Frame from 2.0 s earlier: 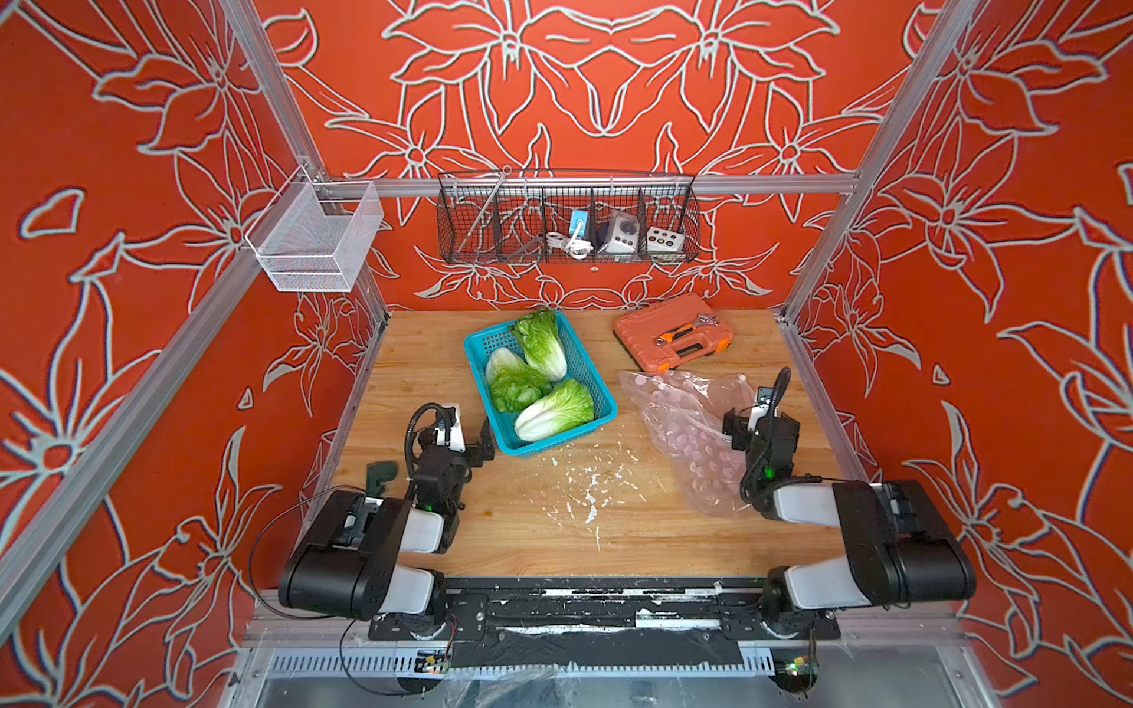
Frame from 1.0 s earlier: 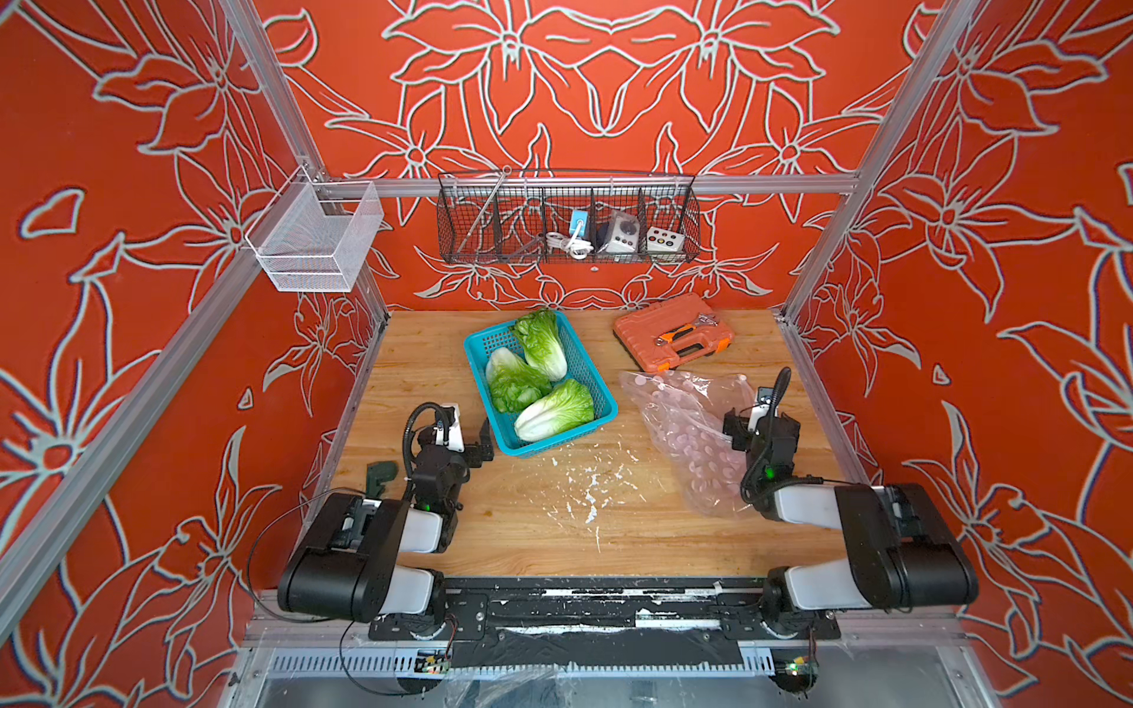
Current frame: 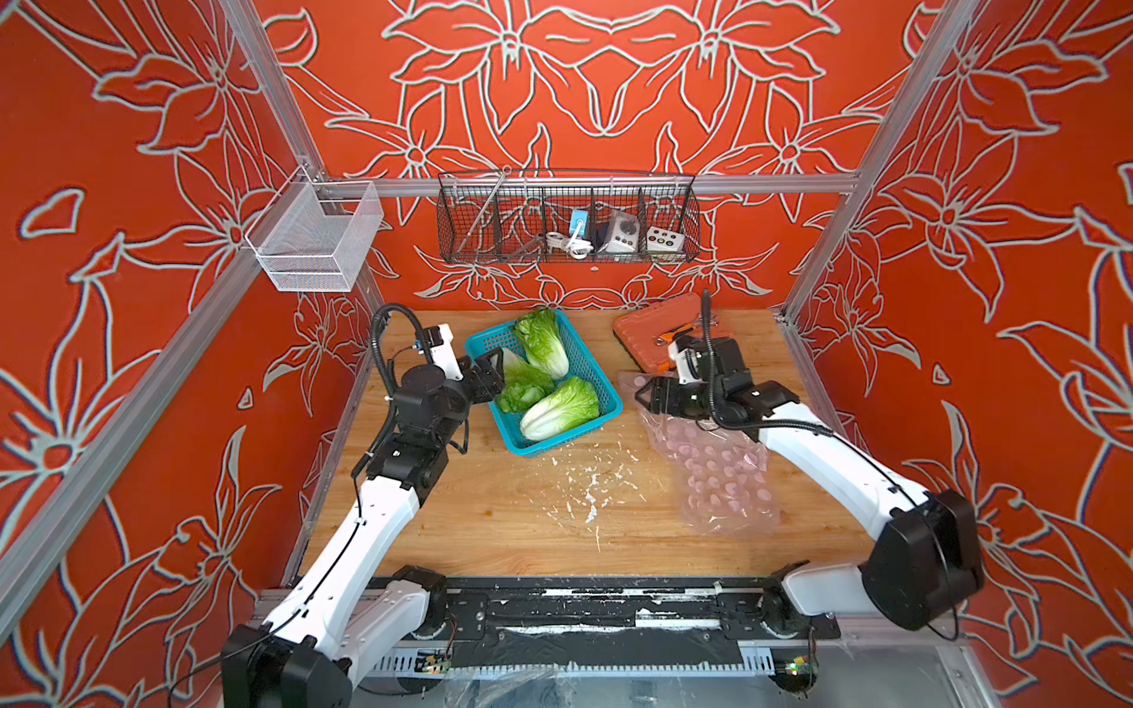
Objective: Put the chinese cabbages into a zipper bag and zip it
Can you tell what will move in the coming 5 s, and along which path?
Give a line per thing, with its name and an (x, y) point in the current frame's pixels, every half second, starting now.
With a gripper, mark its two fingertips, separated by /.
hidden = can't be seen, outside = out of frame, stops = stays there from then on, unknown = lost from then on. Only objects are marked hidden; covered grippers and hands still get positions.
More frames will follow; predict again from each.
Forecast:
chinese cabbage: (561, 409) (558, 410) (544, 423) stops
robot's left gripper: (470, 358)/(499, 351) (499, 396)/(531, 393) (511, 397)/(541, 394) (568, 425)/(598, 429) (588, 440)/(619, 447) (589, 442)/(620, 450) (585, 440)/(617, 448) (582, 440)/(614, 447) (567, 393)/(602, 397) (608, 447)/(638, 450) (621, 447)/(628, 447)
robot's right gripper: (640, 395)/(667, 400) (600, 408)/(611, 408) (618, 411)/(649, 411) (701, 390)/(742, 394) (734, 383)/(777, 404) (733, 398)/(765, 422) (725, 398)/(759, 427) (732, 413)/(739, 418) (693, 372)/(694, 372) (649, 399)/(650, 399) (649, 420)/(650, 420)

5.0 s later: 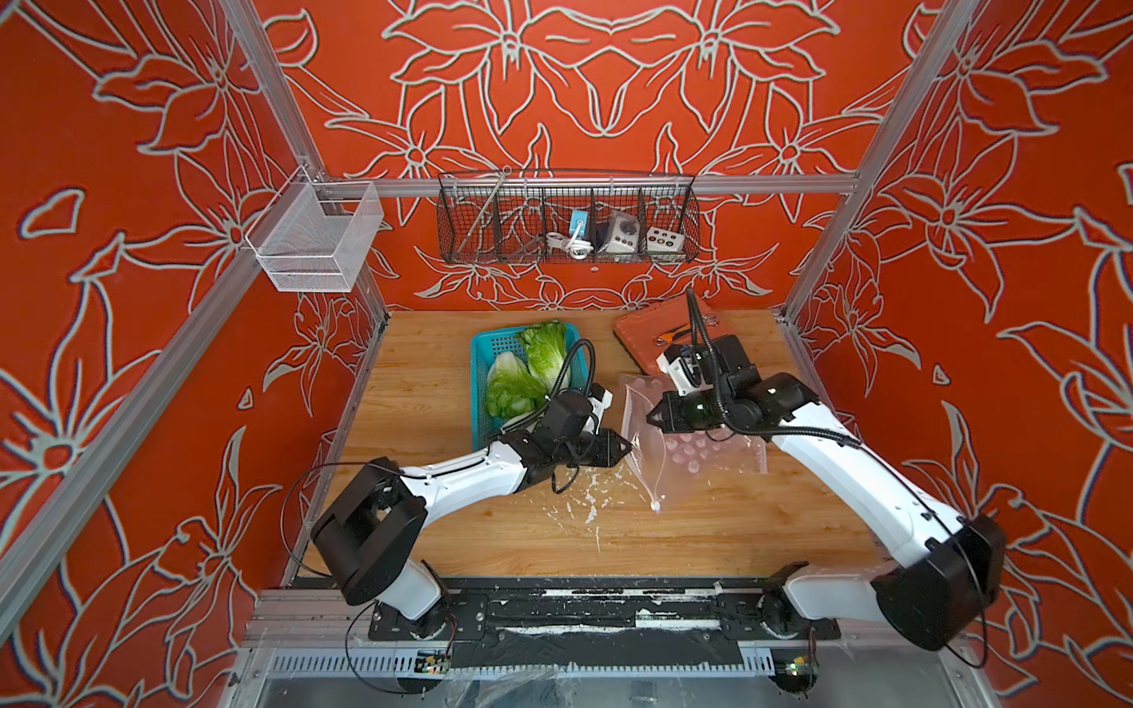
chinese cabbage: (542, 425) (541, 425) (539, 427) (542, 424) (552, 413) (587, 394) (602, 402) (607, 404) (604, 402) (607, 390) (612, 400)
robot's left gripper: (623, 447)/(631, 447) (610, 450)/(627, 452) (537, 390)/(571, 391) (544, 407)/(575, 418) (557, 385)/(558, 386) (559, 354)/(560, 354) (578, 391)/(578, 390) (585, 395)/(585, 395) (570, 384)/(569, 383) (587, 380)/(587, 379) (589, 390)/(589, 390)
robot's right gripper: (647, 420)/(648, 420) (648, 427)/(648, 427) (642, 423)/(643, 423) (641, 425)/(642, 425) (641, 425)/(642, 425) (642, 410)/(643, 410) (642, 407)/(643, 407) (636, 400)/(637, 400) (641, 391)/(641, 392) (642, 391)/(642, 392) (641, 380)/(641, 380)

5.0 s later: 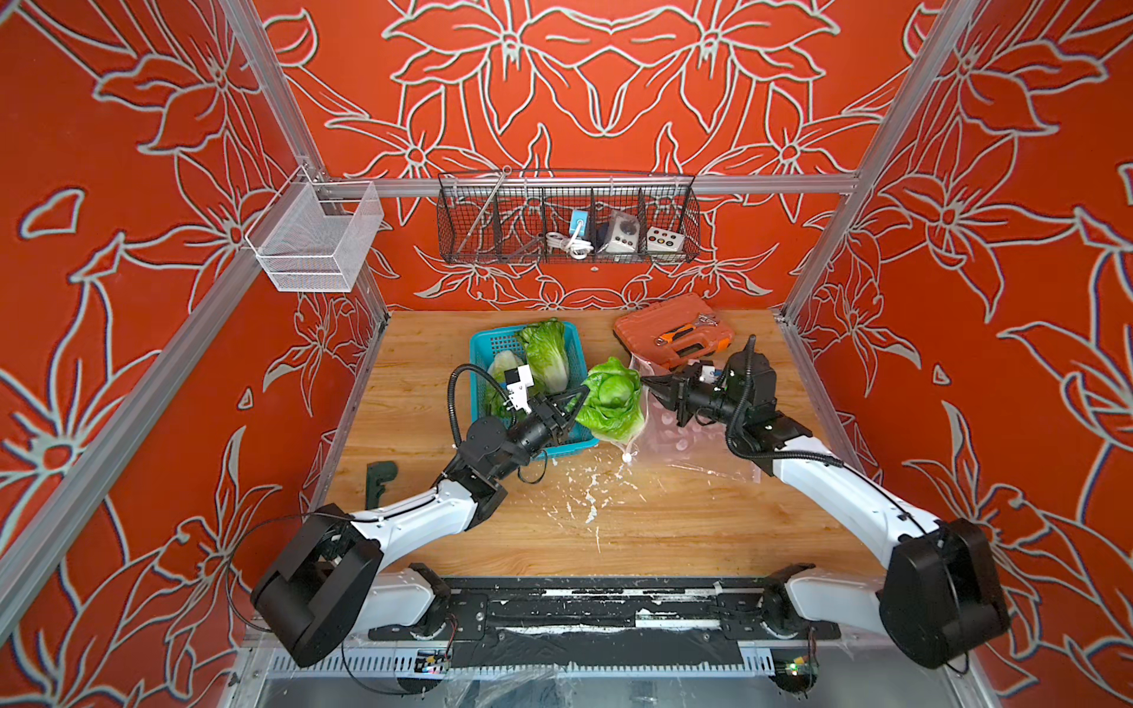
chinese cabbage: (612, 400) (630, 402) (632, 437) (630, 439) (628, 441) (629, 442) (631, 438) (616, 400) (574, 396) (554, 414) (549, 415)
clear zipper bag with pink dots: (690, 421) (705, 419) (701, 430) (698, 433) (697, 435) (702, 436) (707, 437) (703, 443) (701, 444) (695, 443) (692, 440)
robot's left gripper: (589, 390)/(589, 390) (608, 392)/(608, 392) (613, 426)/(614, 425) (611, 428)/(612, 428) (612, 430)/(612, 430) (613, 429)/(614, 429) (614, 426)/(614, 426) (597, 382)/(597, 381) (551, 383)/(551, 383) (486, 396)/(498, 384) (533, 376)/(560, 378)
robot's right gripper: (641, 380)/(641, 380) (656, 375)/(656, 376) (652, 408)/(652, 409) (669, 419)/(688, 436) (665, 492)/(693, 498) (644, 496)/(673, 492) (630, 500)/(657, 487) (664, 468)/(691, 469) (636, 466)/(660, 466) (639, 461)/(640, 461) (637, 453)/(638, 453)

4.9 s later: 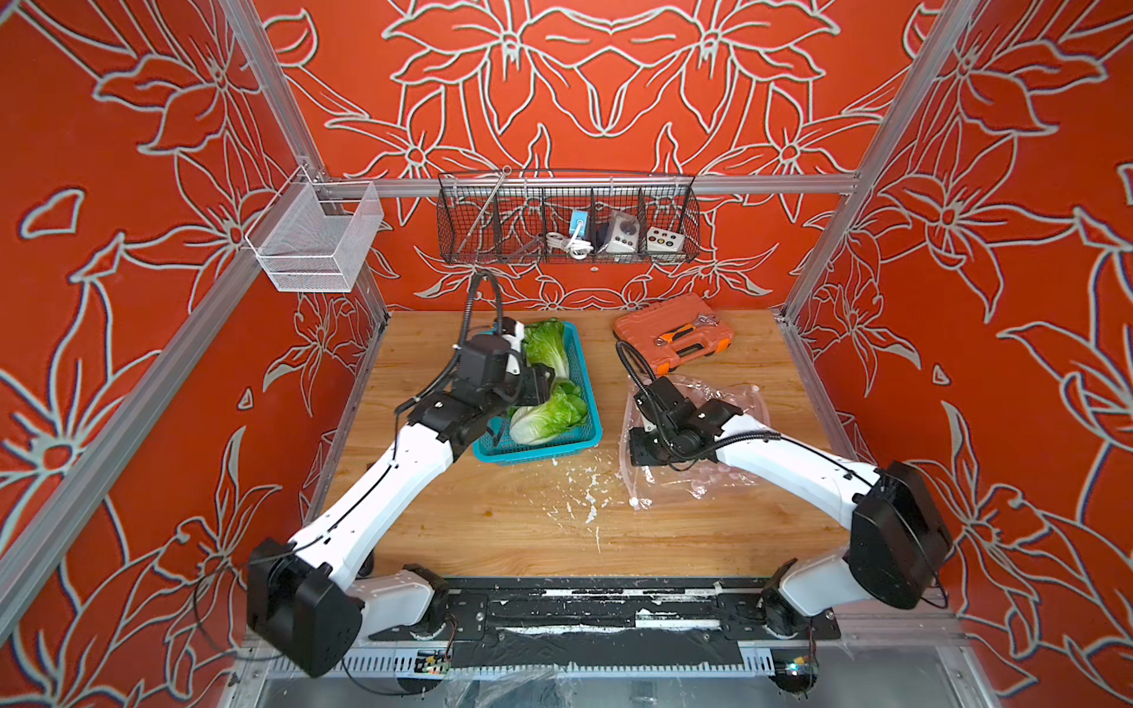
chinese cabbage: (549, 414) (548, 417) (546, 418) (547, 392) (557, 339) (591, 367) (587, 368) (588, 367) (598, 358) (615, 361) (642, 366)
clear zipper bag with pink dots: (692, 441) (691, 439) (691, 437) (691, 435) (690, 430) (687, 422) (688, 416) (691, 410) (693, 403) stops
robot's left gripper: (525, 372)/(550, 371) (554, 390)/(587, 401) (542, 415)/(566, 427) (546, 400)/(548, 400) (551, 329)/(553, 329) (575, 361)/(575, 360) (568, 362)/(568, 362) (575, 372)/(575, 371) (590, 362)/(590, 361) (601, 366)/(602, 365) (626, 369)/(626, 369)
robot's right gripper: (637, 453)/(638, 453) (637, 451)/(638, 451) (640, 448)/(641, 448) (642, 444)/(643, 445) (636, 428)/(637, 428) (633, 409)/(633, 409) (631, 397)/(631, 397) (626, 384)/(627, 384) (631, 363)/(631, 363) (641, 352)/(641, 353) (646, 343)/(645, 344)

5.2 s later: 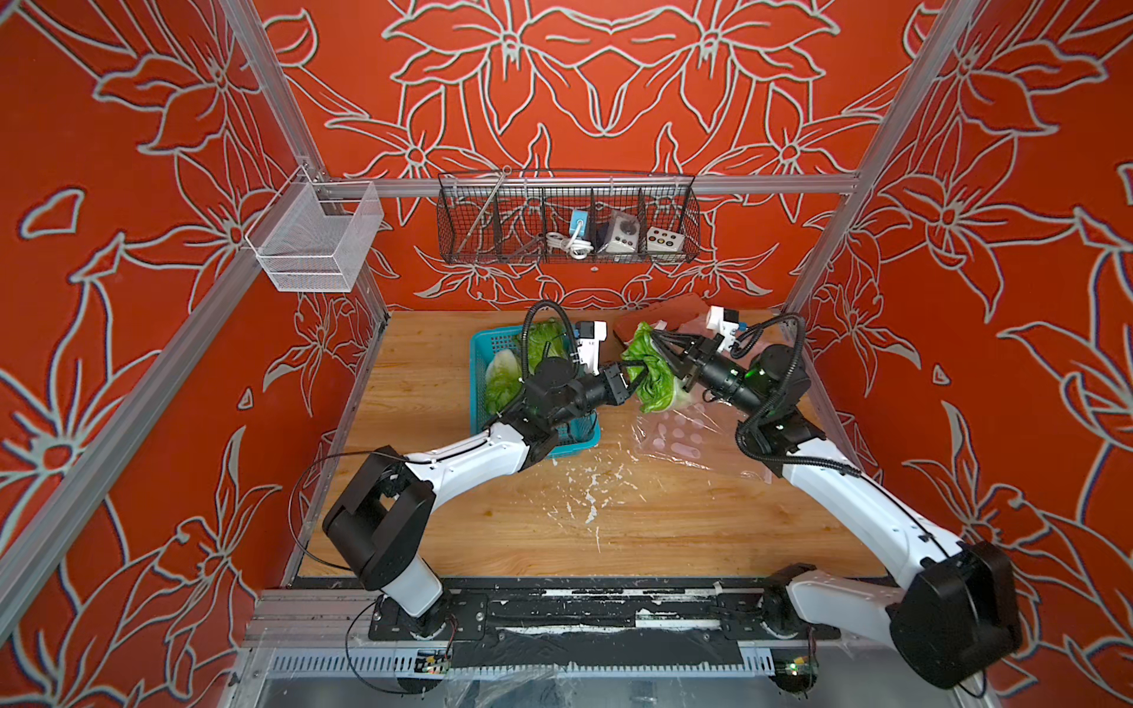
chinese cabbage: (653, 368) (648, 381) (621, 383) (626, 394) (624, 394) (596, 402) (601, 411) (610, 417) (623, 422) (656, 430) (651, 430)
clear zipper bag with pink dots: (699, 405) (699, 405) (695, 409) (686, 422) (687, 418) (674, 417) (672, 422) (671, 423) (670, 421) (658, 414) (657, 414)
robot's left gripper: (650, 366)/(652, 366) (627, 377)/(645, 378) (580, 412)/(594, 406) (586, 413)/(597, 404) (593, 417)/(608, 406) (557, 423)/(569, 410) (540, 413)/(558, 402) (563, 430)/(576, 423) (589, 418)/(589, 418) (646, 398)/(646, 398) (626, 394)/(626, 394)
robot's right gripper: (649, 335)/(649, 335) (648, 335)/(648, 335) (645, 340)/(645, 341) (644, 352)/(644, 353) (636, 358)/(636, 359) (590, 373)/(590, 374) (588, 415)/(588, 416) (588, 419)/(589, 419) (607, 403)/(607, 404) (657, 360)/(658, 360) (645, 367)/(660, 371)

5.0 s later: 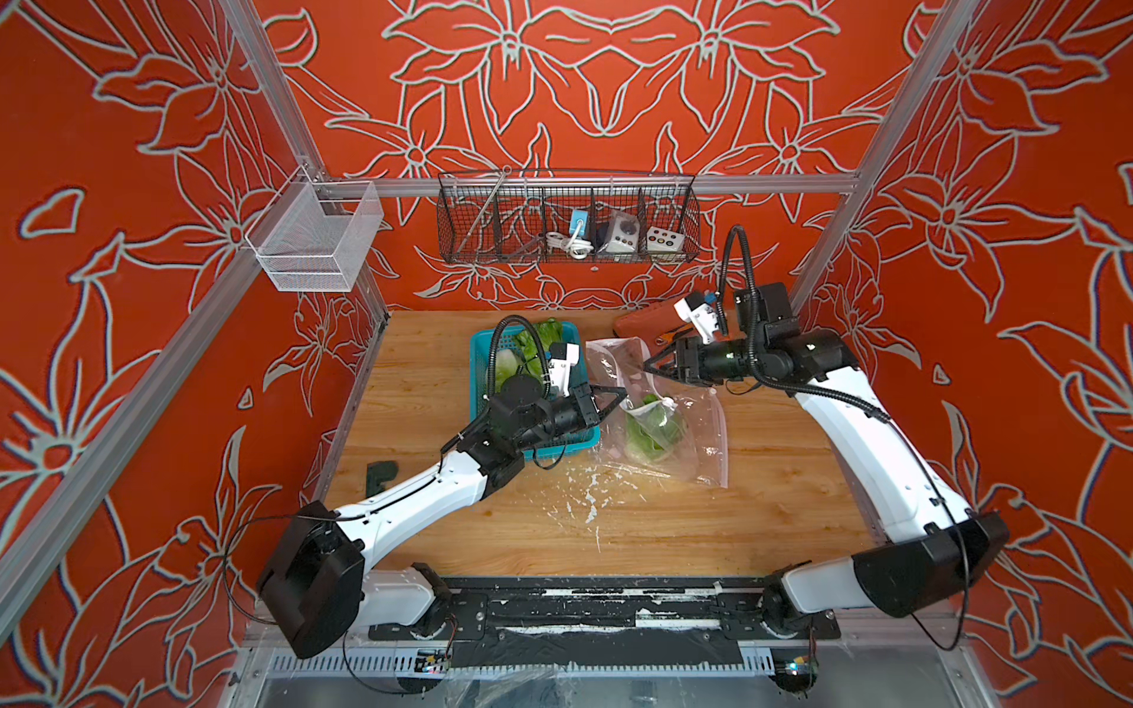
chinese cabbage: (651, 430) (663, 420) (684, 414) (701, 436) (694, 437) (691, 438) (692, 441) (695, 446) (698, 452) stops
chinese cabbage: (547, 356) (547, 356) (547, 356) (547, 356) (547, 356) (548, 356) (552, 350) (582, 358) (621, 378) (621, 388) (628, 404)
clear zipper bag with pink dots: (657, 414) (663, 408) (671, 405) (672, 423) (669, 423) (667, 423) (668, 424) (670, 428) (671, 434) (675, 438) (680, 442)
robot's left gripper: (626, 394)/(626, 394) (642, 392)/(642, 392) (703, 370)/(703, 370) (629, 416)/(631, 415) (571, 382)/(592, 377) (530, 360)/(566, 352) (547, 356)/(555, 355) (569, 334)/(575, 332) (610, 382)/(615, 379) (607, 391)/(612, 389) (619, 406)/(623, 404)
robot's right gripper: (645, 367)/(660, 371) (650, 380)/(673, 380) (741, 342)/(742, 342) (672, 403)/(673, 403) (650, 392)/(650, 392) (643, 397)/(644, 398) (644, 400)/(644, 400) (650, 412)/(650, 412) (655, 413)/(656, 413) stops

